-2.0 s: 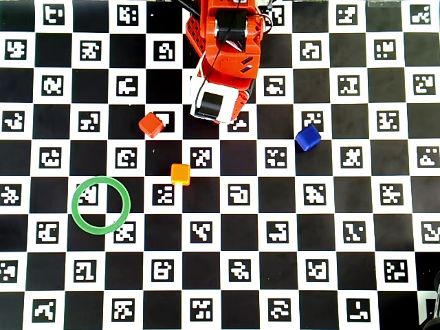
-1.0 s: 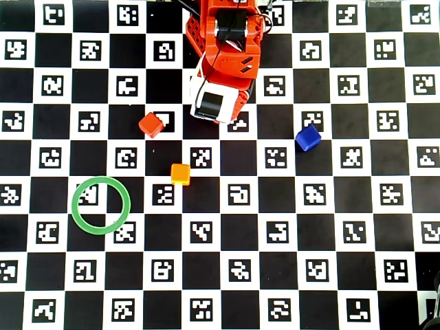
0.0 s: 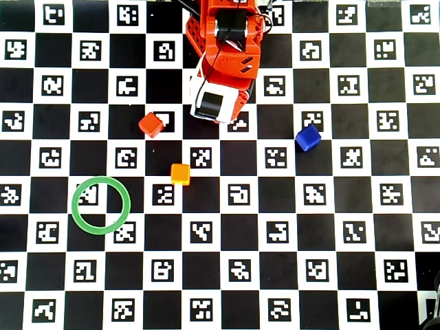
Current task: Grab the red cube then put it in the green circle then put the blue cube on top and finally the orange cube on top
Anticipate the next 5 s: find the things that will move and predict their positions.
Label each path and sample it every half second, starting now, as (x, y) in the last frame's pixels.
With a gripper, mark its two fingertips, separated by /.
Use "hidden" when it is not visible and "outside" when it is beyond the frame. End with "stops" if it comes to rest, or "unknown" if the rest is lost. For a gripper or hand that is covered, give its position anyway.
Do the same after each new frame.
red robot gripper: (221, 122)/(217, 122) (221, 122)/(217, 122) (221, 122)/(217, 122) (221, 122)/(217, 121) (222, 120)/(217, 118) (223, 113)/(218, 108) (214, 113)/(212, 103) (176, 131)/(183, 112) (143, 135)/(161, 112) (130, 137)/(155, 115) (131, 139)/(158, 116)

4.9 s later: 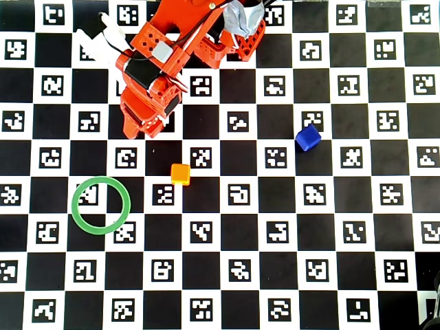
red cube: (151, 124) (151, 124) (151, 124) (151, 125) (151, 125) (150, 126) (145, 127) (122, 137) (101, 159) (99, 177) (100, 190)
red robot gripper: (131, 138)/(157, 116) (133, 141)/(159, 118) (136, 142)/(159, 120) (139, 139)/(159, 120) (142, 136)/(158, 119) (142, 136)/(157, 120) (138, 136)/(152, 120) (114, 147)/(128, 130) (95, 169)/(105, 151) (95, 189)/(102, 169) (97, 203)/(101, 183)

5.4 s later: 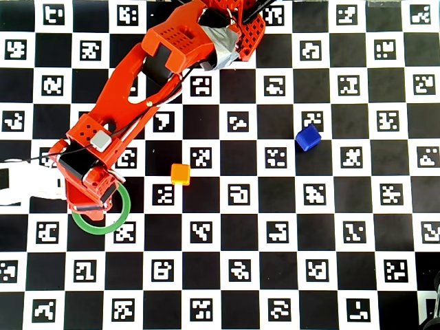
red robot gripper: (98, 213)/(101, 192) (97, 215)/(100, 194) (97, 215)/(100, 194) (98, 216)/(101, 194) (99, 222)/(102, 194) (98, 237)/(101, 191) (93, 241)/(97, 188) (90, 238)/(95, 183) (93, 230)/(99, 175) (131, 207)/(132, 155) (206, 189)/(197, 139)

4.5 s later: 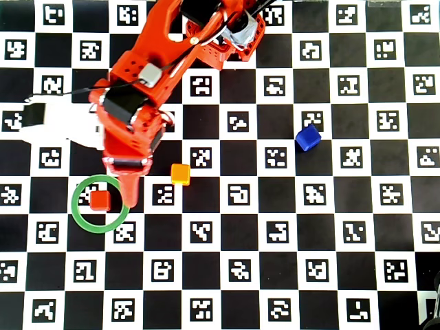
red robot gripper: (131, 207)/(132, 155) (206, 189)/(197, 139) (280, 171)/(263, 122) (313, 158)/(289, 116) (339, 149)/(309, 113) (335, 154)/(306, 119) (332, 158)/(303, 125) (328, 161)/(300, 129) (321, 154)/(300, 129) (314, 148)/(299, 129) (309, 147)/(296, 129)

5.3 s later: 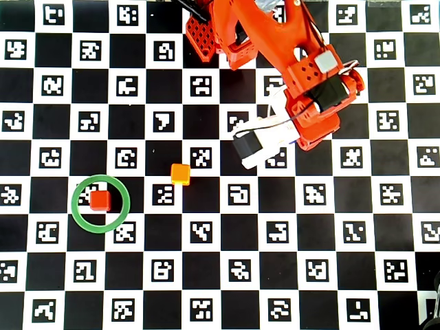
red robot gripper: (305, 146)/(294, 128) (258, 170)/(247, 151) (178, 193)/(172, 173) (121, 209)/(118, 188) (102, 215)/(101, 193) (99, 215)/(99, 193) (98, 213)/(98, 192) (98, 212)/(98, 191) (98, 212)/(98, 191) (98, 213)/(98, 191) (96, 229)/(95, 189)

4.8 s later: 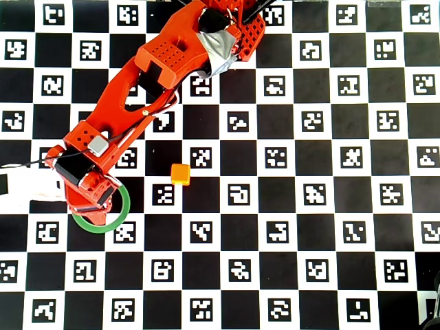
red robot gripper: (99, 223)/(98, 191) (91, 238)/(90, 187) (92, 234)/(88, 186) (94, 228)/(91, 175) (99, 217)/(102, 162) (123, 207)/(128, 153) (159, 200)/(160, 154) (173, 193)/(172, 156) (178, 197)/(178, 160) (181, 201)/(181, 162) (181, 206)/(182, 164)

